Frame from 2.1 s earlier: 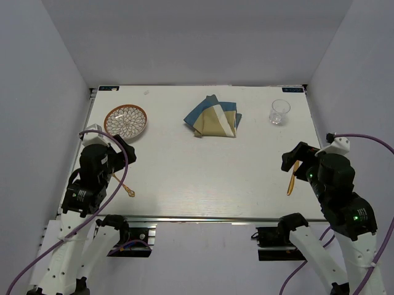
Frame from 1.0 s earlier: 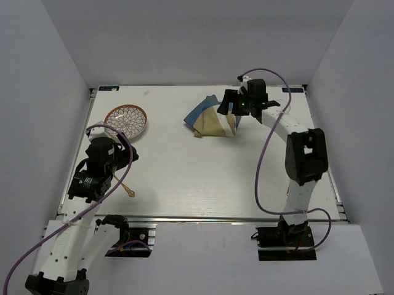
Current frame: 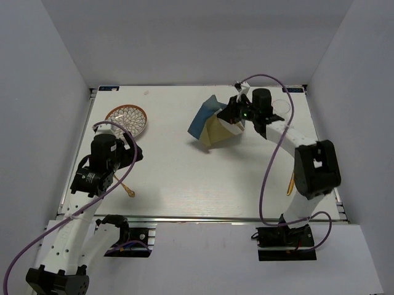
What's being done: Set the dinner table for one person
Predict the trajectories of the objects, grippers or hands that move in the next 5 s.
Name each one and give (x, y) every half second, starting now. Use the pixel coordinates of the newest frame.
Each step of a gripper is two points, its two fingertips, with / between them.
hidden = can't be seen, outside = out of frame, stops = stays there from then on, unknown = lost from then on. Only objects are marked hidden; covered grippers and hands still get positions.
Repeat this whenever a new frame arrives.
blue and tan cloth placemat: (215, 122) (218, 151) (216, 165) (216, 168) (216, 168) (216, 168) (217, 168) (213, 164) (205, 156) (193, 158) (193, 159)
robot's left gripper: (120, 156)/(140, 149) (120, 155)/(140, 148) (129, 159)/(148, 152) (141, 180)/(156, 169) (149, 186)/(164, 175) (163, 185)/(177, 177) (184, 183)/(186, 183) (185, 174)/(185, 174) (158, 136)/(158, 136) (168, 128)/(168, 128) (167, 134)/(167, 134)
robot's right gripper: (217, 115)/(217, 115) (221, 181)/(228, 171) (239, 164)/(253, 168) (241, 182)/(252, 193) (240, 193)/(241, 194) (241, 191)/(241, 191) (239, 188)/(239, 188) (241, 179)/(241, 179) (271, 144)/(271, 144) (239, 151)/(255, 156) (230, 191)/(244, 196)

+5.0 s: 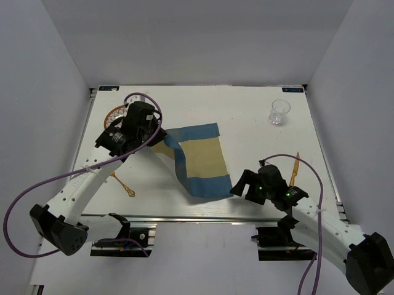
blue and tan cloth placemat: (193, 159) (192, 160) (199, 157) (204, 149) (204, 127) (207, 116) (202, 130) stops
robot's left gripper: (167, 133)/(167, 133) (167, 137)/(167, 137) (170, 134)/(170, 134) (172, 113)/(172, 113) (183, 64)/(183, 64) (170, 121)/(173, 119) (147, 154)/(163, 142) (161, 158)/(178, 151) (161, 158)/(179, 151) (155, 147)/(173, 138) (144, 147)/(161, 136)
robot's right gripper: (231, 191)/(245, 197) (227, 192)/(233, 195) (232, 187)/(232, 187) (251, 140)/(251, 140) (251, 77)/(251, 77) (250, 128)/(260, 131) (240, 152)/(257, 158) (232, 149)/(249, 153) (232, 153)/(248, 158) (230, 150)/(247, 154) (234, 141)/(252, 146)

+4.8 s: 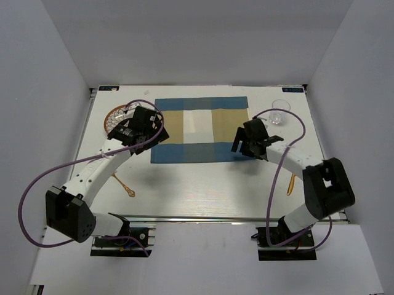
floral plate with brown rim: (126, 122) (126, 122) (126, 122) (127, 121) (147, 122) (183, 127) (209, 132) (208, 123) stops
robot's left gripper: (146, 146)/(164, 136) (129, 158)/(141, 141) (119, 154)/(123, 135) (122, 147)/(123, 137) (121, 139)/(121, 139) (156, 103)/(156, 103) (192, 135)/(192, 135) (189, 127)/(189, 127) (183, 129)/(195, 121) (157, 124)/(173, 115) (138, 163)/(157, 158)
robot's right gripper: (234, 149)/(251, 154) (227, 149)/(241, 147) (236, 191)/(240, 177) (238, 198)/(243, 184) (238, 197)/(243, 184) (236, 190)/(246, 182) (238, 185)/(249, 180) (239, 186)/(250, 181) (238, 185)/(249, 181) (236, 172)/(251, 173) (247, 110)/(265, 114)

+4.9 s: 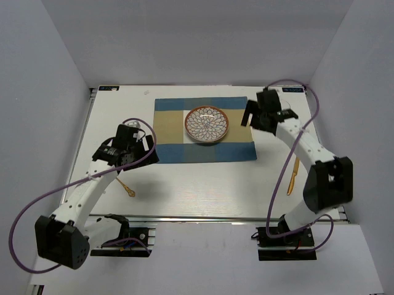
clear drinking glass: (279, 112) (279, 112) (279, 113) (278, 113) (251, 93) (242, 98) (238, 100) stops
robot's left gripper: (138, 165)/(158, 159) (139, 164)/(158, 160) (141, 164)/(160, 160) (142, 164)/(161, 160) (142, 164)/(161, 160) (143, 164)/(162, 160) (141, 164)/(160, 160) (126, 166)/(146, 159) (121, 168)/(140, 159) (122, 167)/(142, 159) (123, 165)/(143, 157)
robot's right gripper: (244, 123)/(263, 128) (263, 112)/(281, 113) (265, 107)/(281, 107) (271, 110)/(271, 110) (242, 91)/(243, 90) (232, 98)/(233, 98) (224, 88)/(240, 86) (231, 117)/(248, 116) (265, 153)/(284, 162) (295, 163)/(311, 178) (280, 175)/(294, 185)

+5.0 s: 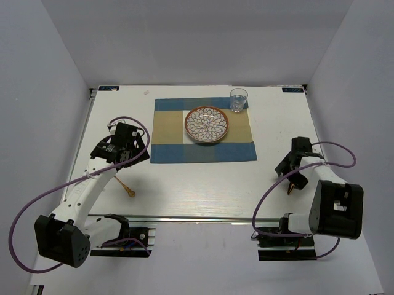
gold knife: (294, 174) (293, 170) (293, 169) (275, 152) (255, 134) (244, 133) stops
gold fork: (119, 180) (119, 180) (119, 180) (119, 180) (119, 180) (119, 180) (119, 180) (119, 180) (119, 180) (120, 179) (130, 153)
robot's left gripper: (123, 165)/(143, 157) (124, 165)/(144, 157) (124, 165)/(144, 157) (125, 164)/(145, 156) (127, 163)/(147, 156) (129, 161)/(149, 155) (129, 161)/(149, 154) (128, 162)/(148, 155) (104, 182)/(117, 168) (119, 179)/(120, 178) (124, 142)/(124, 142)
robot's right gripper: (280, 175)/(295, 186) (283, 176)/(289, 180) (285, 174)/(286, 175) (283, 171)/(284, 172) (252, 142)/(254, 142) (243, 141)/(245, 141) (243, 144)/(246, 144) (234, 134)/(251, 134) (225, 163)/(238, 162) (222, 162)/(232, 159) (223, 162)/(235, 159)

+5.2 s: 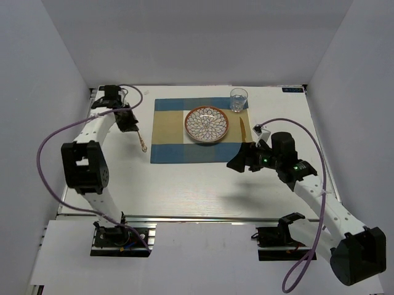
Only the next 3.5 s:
gold fork: (138, 133) (161, 128) (159, 136) (160, 137) (162, 139) stops
robot's left gripper: (138, 129)/(138, 129) (162, 126)/(162, 126) (159, 136)/(159, 136) (160, 136)/(160, 136) (162, 138)/(162, 138) (162, 139)/(162, 139) (151, 133)/(169, 131) (102, 139)/(125, 129)
robot's right gripper: (227, 164)/(240, 161) (235, 167)/(248, 163) (236, 170)/(250, 166) (236, 169)/(250, 166) (236, 169)/(250, 166) (236, 169)/(250, 166) (238, 170)/(253, 166) (280, 146)/(304, 148)

